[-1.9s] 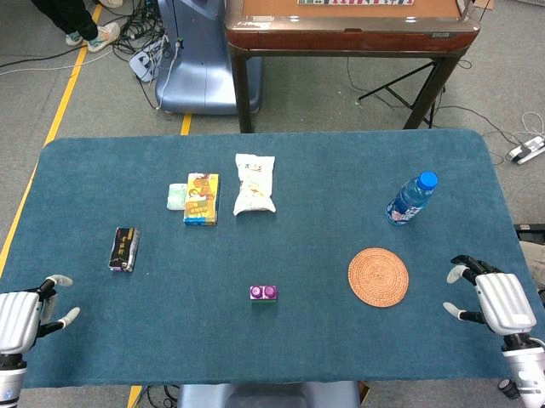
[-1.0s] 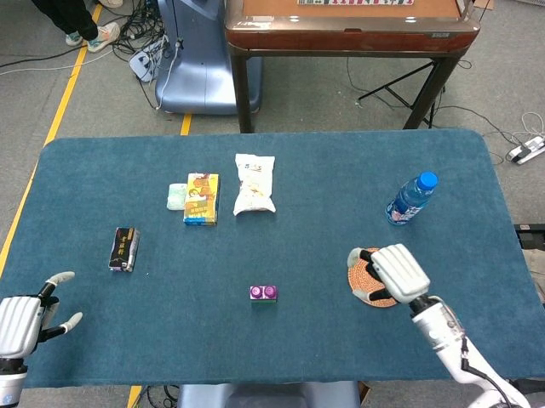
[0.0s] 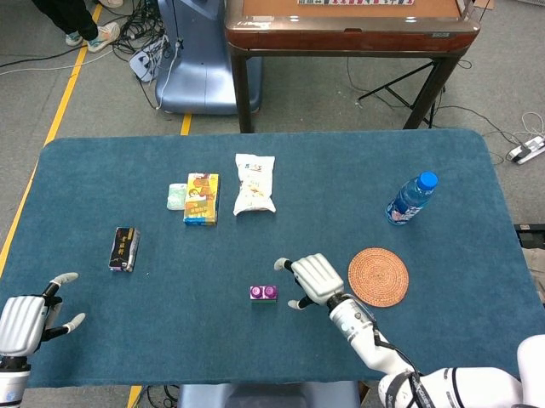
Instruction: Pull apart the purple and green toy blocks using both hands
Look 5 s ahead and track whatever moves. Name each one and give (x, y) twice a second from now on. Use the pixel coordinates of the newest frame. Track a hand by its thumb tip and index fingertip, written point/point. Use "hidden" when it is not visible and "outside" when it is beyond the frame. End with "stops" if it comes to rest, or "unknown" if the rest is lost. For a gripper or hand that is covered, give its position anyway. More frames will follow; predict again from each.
purple toy block: (263, 293) (263, 293) (264, 293) (266, 292) (266, 292) (266, 292) (266, 292) (266, 292) (266, 292) (265, 293) (274, 277)
green toy block: (264, 298) (264, 298) (264, 297) (266, 296) (266, 296) (266, 296) (266, 296) (266, 296) (266, 296) (265, 296) (273, 280)
left robot hand: (84, 314)/(77, 275) (86, 316)/(79, 277) (87, 318)/(80, 279) (88, 319)/(81, 279) (90, 318)/(84, 279) (91, 318)/(85, 279) (91, 319)/(85, 280) (92, 321)/(86, 282) (92, 321)/(87, 283) (94, 321)/(88, 283) (107, 313)/(103, 273)
right robot hand: (289, 303)/(276, 269) (280, 303)/(267, 269) (275, 301)/(262, 267) (277, 296)/(266, 264) (280, 297)/(269, 268) (282, 299)/(271, 271) (280, 301)/(270, 275) (277, 300)/(268, 278) (274, 298)/(268, 281) (273, 298)/(269, 284) (281, 284)/(278, 268)

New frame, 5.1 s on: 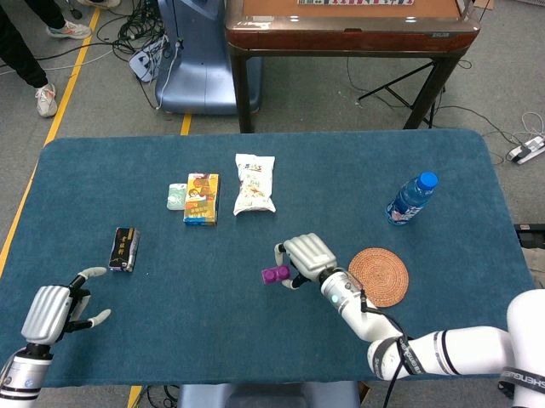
purple toy block: (276, 274) (287, 242) (272, 232) (251, 234) (238, 237) (230, 244) (229, 246) (229, 246) (229, 246) (229, 245) (241, 244)
green toy block: (275, 276) (280, 244) (262, 235) (242, 237) (228, 241) (223, 247) (225, 249) (227, 249) (227, 250) (222, 253) (217, 260)
left robot hand: (110, 311)/(106, 271) (158, 279)/(157, 235) (204, 253)/(204, 201) (221, 259)/(223, 208) (228, 260)/(229, 221) (229, 260)/(225, 235) (229, 262)/(222, 239) (229, 263)/(221, 241) (231, 263)/(221, 241) (231, 264)/(219, 241) (232, 268)/(218, 246)
right robot hand: (283, 281)/(280, 265) (293, 252)/(292, 232) (278, 242)/(277, 223) (258, 244)/(256, 224) (244, 247)/(242, 228) (237, 253)/(234, 234) (237, 253)/(234, 234) (238, 253)/(234, 233) (238, 252)/(234, 232) (238, 251)/(235, 232) (249, 251)/(248, 232)

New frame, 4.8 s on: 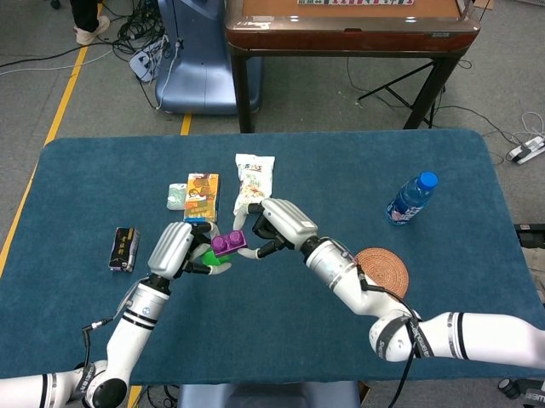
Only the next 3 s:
purple toy block: (229, 243) (260, 245) (282, 248) (272, 250) (274, 252) (282, 255) (283, 256)
green toy block: (215, 257) (219, 264) (231, 273) (270, 284) (275, 275) stops
left robot hand: (231, 264)/(216, 241) (233, 274)/(221, 255) (233, 283)/(228, 262) (217, 285)/(228, 242) (147, 275)/(147, 224) (74, 289)/(62, 239) (69, 299)/(60, 249)
right robot hand: (238, 250)/(236, 230) (267, 252)/(266, 234) (295, 256)/(292, 232) (319, 264)/(305, 210) (369, 267)/(356, 212) (426, 286)/(422, 234) (454, 297)/(456, 245)

